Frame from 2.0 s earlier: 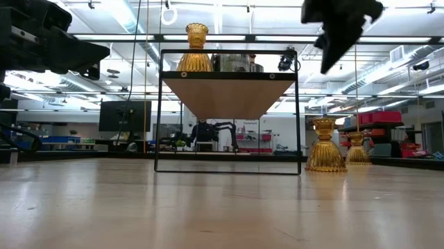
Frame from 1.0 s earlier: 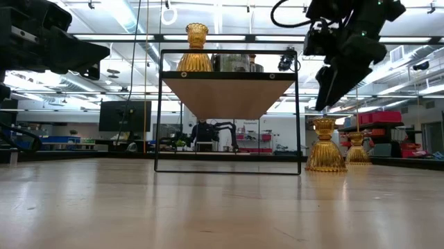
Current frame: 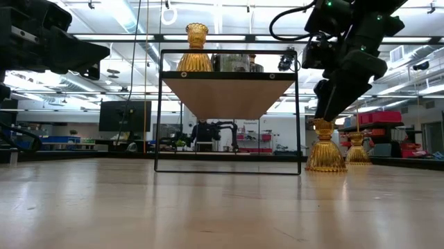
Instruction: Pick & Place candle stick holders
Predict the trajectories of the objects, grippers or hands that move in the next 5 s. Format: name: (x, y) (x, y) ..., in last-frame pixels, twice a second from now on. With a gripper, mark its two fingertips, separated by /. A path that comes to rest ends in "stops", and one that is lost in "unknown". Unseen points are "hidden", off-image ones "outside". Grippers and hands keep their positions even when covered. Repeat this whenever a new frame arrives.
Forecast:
amber glass candlestick holder: (325, 146) (326, 146) (326, 144) (327, 129) (326, 107) (320, 74) (300, 55) (276, 47) (256, 43) (243, 45) (237, 48)
robot's right gripper: (322, 120)/(314, 124) (322, 126)/(316, 129) (321, 126)/(316, 129) (324, 116)/(318, 119) (319, 85)/(314, 90) (316, 51)/(312, 58) (298, 33)/(295, 41) (272, 25)/(269, 33) (253, 18)/(249, 27) (243, 25)/(241, 34) (233, 26)/(231, 35)

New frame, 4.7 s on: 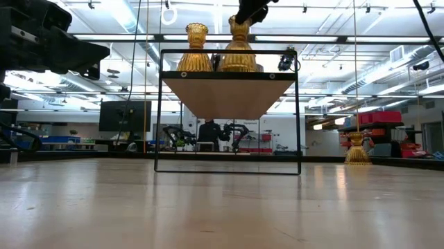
robot's right gripper: (237, 25)/(234, 34) (233, 26)/(231, 35) (235, 32)/(233, 40) (233, 29)/(231, 39) (230, 25)/(228, 39) (239, 4)/(235, 24) (260, 20)/(259, 34) (292, 54)/(300, 60) (314, 65)/(326, 68) (335, 77)/(354, 77) (353, 108)/(377, 105)

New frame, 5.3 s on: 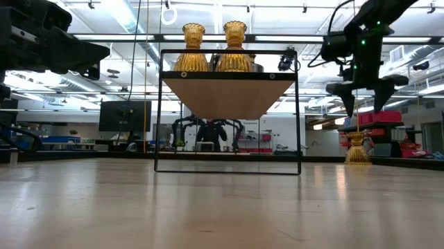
robot's right gripper: (350, 118)/(375, 115) (349, 129)/(376, 127) (345, 137)/(371, 137) (347, 141)/(372, 140) (351, 141)/(368, 140) (356, 141)/(363, 141) (358, 142)/(359, 142) (351, 141)/(362, 141) (346, 140)/(370, 139) stops

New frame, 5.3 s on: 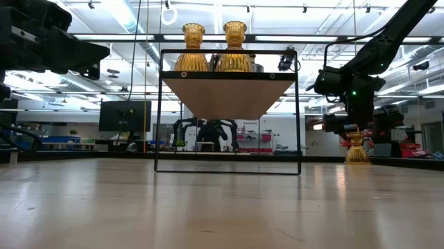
amber glass candlestick holder: (357, 149) (358, 149) (359, 149) (358, 147) (353, 137) (347, 135) (333, 145) (320, 149) stops
robot's right gripper: (346, 140)/(373, 138) (349, 141)/(368, 139) (352, 141)/(364, 140) (350, 140)/(362, 139) (345, 128)/(356, 128) (341, 113)/(351, 113) (341, 104)/(345, 105) (334, 95)/(341, 97) (329, 97)/(343, 101) (325, 97)/(341, 101) (319, 98)/(336, 104)

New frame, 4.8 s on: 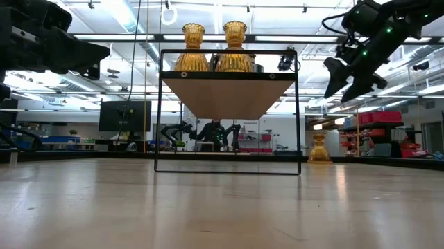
robot's right gripper: (324, 98)/(341, 102) (311, 102)/(333, 109) (300, 97)/(321, 102) (302, 111)/(326, 112) (305, 124)/(329, 124) (306, 136)/(330, 135) (306, 139)/(329, 138) (305, 139)/(328, 139) (309, 140)/(327, 139) stops

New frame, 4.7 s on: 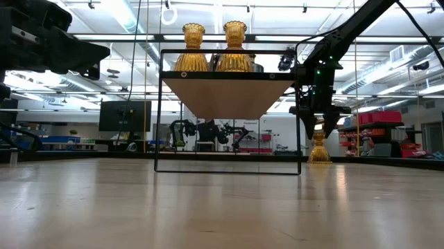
amber glass candlestick holder: (319, 149) (319, 149) (319, 149) (321, 149) (325, 139) (330, 128) (325, 104) (319, 80) (318, 65) (302, 61) (286, 56)
robot's right gripper: (310, 139)/(325, 139) (311, 140)/(324, 139) (313, 140)/(323, 139) (314, 139)/(324, 139) (318, 130)/(327, 130) (326, 117)/(334, 117) (325, 98)/(329, 100) (316, 63)/(315, 68) (318, 49)/(312, 54) (300, 42)/(294, 49) (282, 38)/(275, 45)

